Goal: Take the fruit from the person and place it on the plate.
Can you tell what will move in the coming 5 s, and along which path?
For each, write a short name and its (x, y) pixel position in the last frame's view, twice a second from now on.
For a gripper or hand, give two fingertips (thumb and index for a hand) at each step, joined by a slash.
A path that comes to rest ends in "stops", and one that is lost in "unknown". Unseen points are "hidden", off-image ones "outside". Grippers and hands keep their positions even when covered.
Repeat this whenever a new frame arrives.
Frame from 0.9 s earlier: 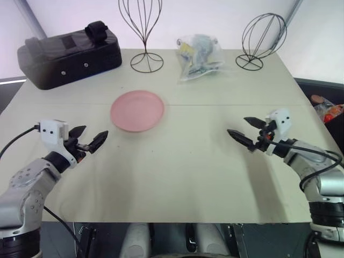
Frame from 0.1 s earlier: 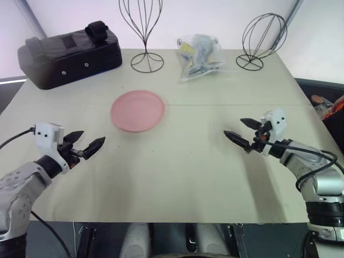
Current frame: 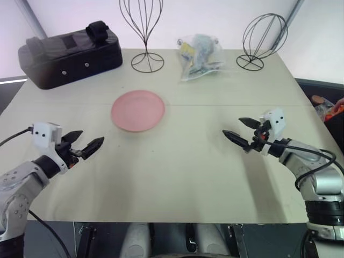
orange fruit: (339, 110) (338, 96) (336, 82) (262, 66) (195, 72) (141, 76) (134, 75) (128, 78) (128, 97) (127, 107) (125, 108)
left gripper: (83, 131)/(104, 137) (83, 130)/(105, 136) (84, 128)/(105, 135) (85, 120)/(107, 126) (87, 108)/(109, 115) (95, 90)/(119, 98) (118, 73)/(140, 80) (119, 71)/(140, 77) (121, 92)/(139, 96) (119, 94)/(139, 98) (99, 99)/(120, 105)
right gripper: (239, 118)/(222, 130) (238, 119)/(221, 131) (236, 119)/(221, 131) (231, 115)/(217, 128) (225, 109)/(212, 124) (219, 103)/(206, 120) (216, 104)/(203, 120) (218, 104)/(204, 120) (212, 107)/(199, 123) (212, 108)/(198, 124) (215, 107)/(202, 122)
human hand: (333, 111)/(336, 106) (337, 90)/(330, 91) (341, 68)/(323, 76) (265, 55)/(250, 60) (195, 59)/(189, 66) (138, 63)/(140, 70) (130, 62)/(135, 69) (126, 60)/(134, 70) (302, 104)/(300, 108) outside outside

